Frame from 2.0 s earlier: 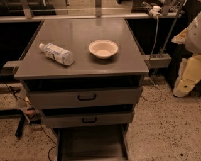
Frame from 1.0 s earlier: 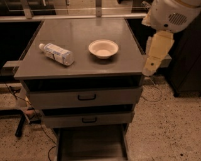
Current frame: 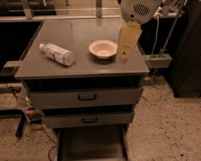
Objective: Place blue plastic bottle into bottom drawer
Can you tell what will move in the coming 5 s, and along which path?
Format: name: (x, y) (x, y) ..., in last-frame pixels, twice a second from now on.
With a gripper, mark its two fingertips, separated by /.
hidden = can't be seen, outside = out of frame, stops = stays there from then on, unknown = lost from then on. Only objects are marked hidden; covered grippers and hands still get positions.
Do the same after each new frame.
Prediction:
robot gripper with yellow fingers: (121, 62)/(121, 17) (107, 59)/(109, 17) (94, 55)/(98, 17) (80, 56)/(86, 21) (70, 56)/(76, 23) (63, 56)/(70, 26) (58, 56)/(66, 29) (56, 56)/(65, 32) (54, 57)/(65, 35) (54, 59)/(66, 39) (54, 60)/(68, 42)

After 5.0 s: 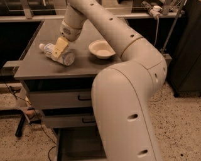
clear plastic bottle with blue and white label: (58, 55) (58, 54) (58, 52) (58, 52) (57, 51) (60, 54) (65, 62) (71, 69) (78, 74) (83, 82) (87, 93)
robot gripper with yellow fingers: (54, 60)/(68, 42) (56, 59)/(66, 46) (59, 57)/(64, 49) (59, 57)/(64, 49) (59, 57)/(64, 49) (62, 61)/(67, 52) (67, 69)/(73, 59) (72, 77)/(79, 67) (78, 83)/(85, 72) (83, 92)/(91, 80) (87, 104)/(95, 93)

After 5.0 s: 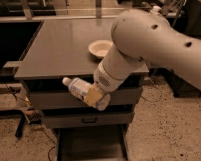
clear plastic bottle with blue and white label: (87, 93) (99, 124) (103, 137) (105, 139) (106, 139) (107, 140) (107, 144) (106, 146) (104, 151) (101, 156) (100, 156)
robot gripper with yellow fingers: (87, 104)/(95, 93) (98, 136)/(106, 125) (102, 148)/(111, 138) (103, 149)/(111, 140) (104, 148)/(112, 140) (104, 148)/(112, 140) (103, 151)/(111, 144) (101, 153)/(110, 146) (99, 157)/(108, 151) (96, 160)/(104, 155) (95, 160)/(104, 157)

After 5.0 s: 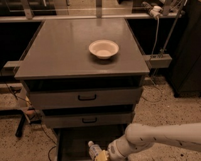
clear plastic bottle with blue and white label: (100, 156) (99, 156) (97, 157) (95, 156) (93, 153) (92, 149) (91, 147) (92, 147) (93, 148) (93, 146) (94, 143)
robot gripper with yellow fingers: (95, 160)/(104, 157) (95, 160)/(103, 156) (94, 160)/(102, 157) (93, 160)/(100, 157) (91, 155)/(98, 154) (90, 151)/(96, 150) (89, 150)/(95, 149) (90, 149)/(95, 150) (90, 150)/(96, 150) (91, 148)/(96, 149) (92, 145)/(96, 147)

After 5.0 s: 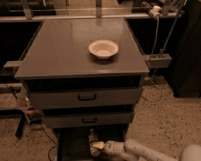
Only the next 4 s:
clear plastic bottle with blue and white label: (94, 143) (94, 143) (93, 143) (92, 144) (92, 146) (91, 147) (91, 148) (91, 149) (90, 151)
robot gripper with yellow fingers: (92, 145)/(96, 147) (93, 145)/(96, 147) (92, 145)/(95, 147) (91, 145)/(94, 148) (90, 147)/(94, 150) (90, 148)/(94, 151) (90, 149)/(94, 152) (89, 148)/(93, 153) (87, 144)/(93, 155)

